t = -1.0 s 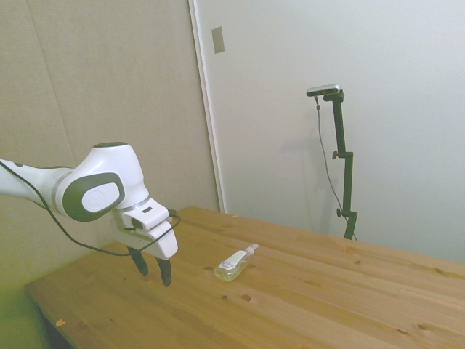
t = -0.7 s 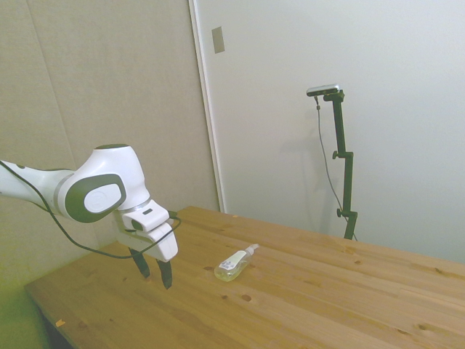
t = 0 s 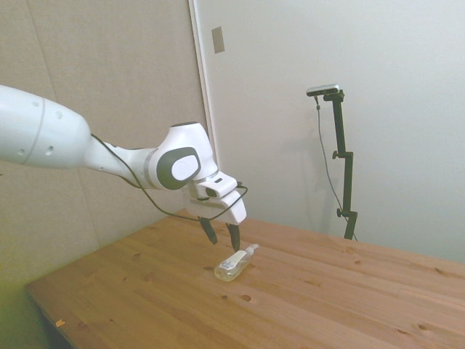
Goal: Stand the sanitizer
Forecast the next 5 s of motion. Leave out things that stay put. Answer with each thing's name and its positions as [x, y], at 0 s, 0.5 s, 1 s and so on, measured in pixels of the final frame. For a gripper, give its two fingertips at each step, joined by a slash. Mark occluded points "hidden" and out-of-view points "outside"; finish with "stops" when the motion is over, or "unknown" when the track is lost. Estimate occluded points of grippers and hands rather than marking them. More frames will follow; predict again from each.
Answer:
clear sanitizer pump bottle: [234, 265] [234, 265] [234, 265] [234, 265] [234, 265] [234, 265] [239, 256] [244, 248] [256, 242] [267, 240] [270, 243]
gripper: [236, 247]/[216, 241] [252, 235]/[233, 231] [260, 242]/[242, 238] [264, 251]/[246, 247] [261, 251]/[248, 248] [258, 251]/[252, 250] [259, 239]/[257, 239] [259, 223]/[258, 222] [271, 219]/[271, 218] stops

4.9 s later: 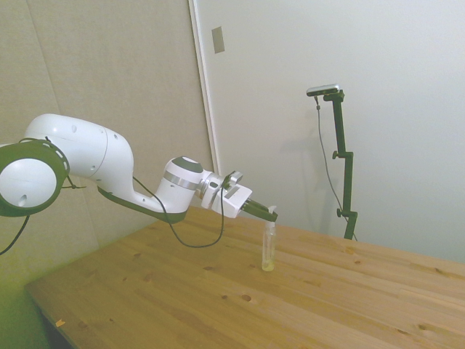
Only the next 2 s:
gripper: [272, 217]/[273, 216] [271, 219]/[272, 215] [274, 224]/[274, 216] [265, 223]/[263, 211] [238, 233]/[232, 222]

